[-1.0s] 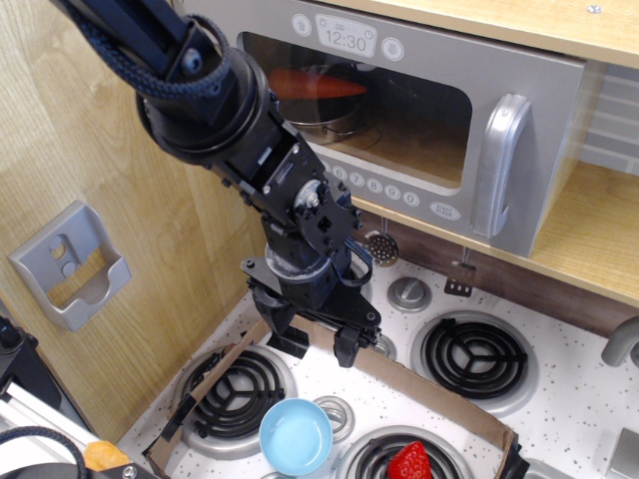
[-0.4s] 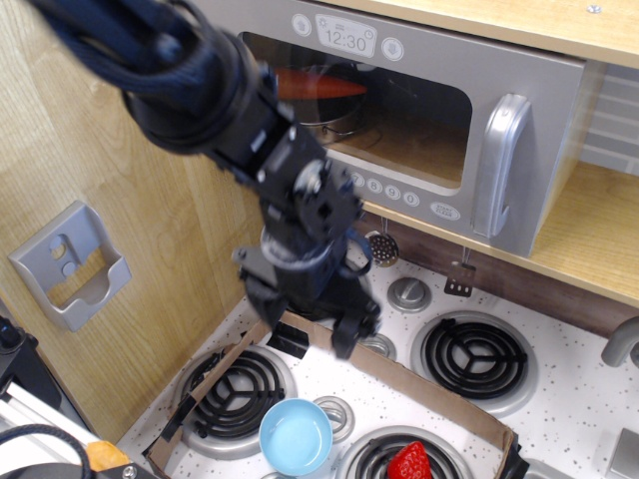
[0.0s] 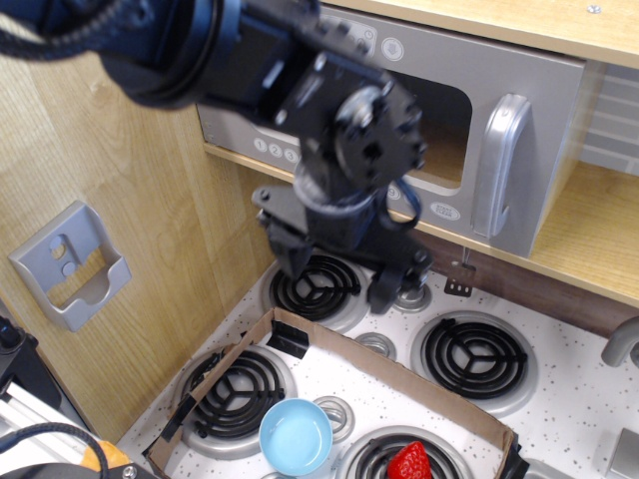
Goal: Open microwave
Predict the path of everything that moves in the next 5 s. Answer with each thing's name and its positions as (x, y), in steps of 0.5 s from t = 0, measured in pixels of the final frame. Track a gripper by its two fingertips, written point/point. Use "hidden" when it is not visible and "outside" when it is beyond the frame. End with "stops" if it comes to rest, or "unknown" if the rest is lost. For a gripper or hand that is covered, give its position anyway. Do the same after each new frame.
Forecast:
gray microwave door: (374, 115) (374, 115) (374, 115) (374, 115) (374, 115) (368, 122) (348, 143) (343, 148) (338, 154) (338, 154) (326, 163)
black robot gripper: (294, 278)/(377, 312) (364, 237)/(452, 270) (435, 195)/(526, 229) (443, 195)/(529, 231) (443, 164)/(525, 197) (446, 192)/(498, 210) (399, 241)/(449, 254) (475, 286)/(544, 312) (550, 331)/(637, 369) (523, 228)/(612, 274) (454, 244)/(533, 286)

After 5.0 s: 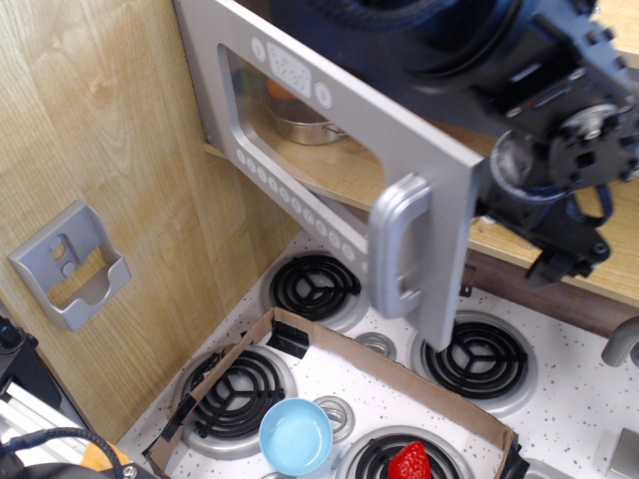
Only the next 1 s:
gray microwave door: (326, 163) (254, 200) (124, 228)
black robot gripper: (454, 244)/(533, 286) (340, 304)/(422, 344) (228, 354)/(309, 393)

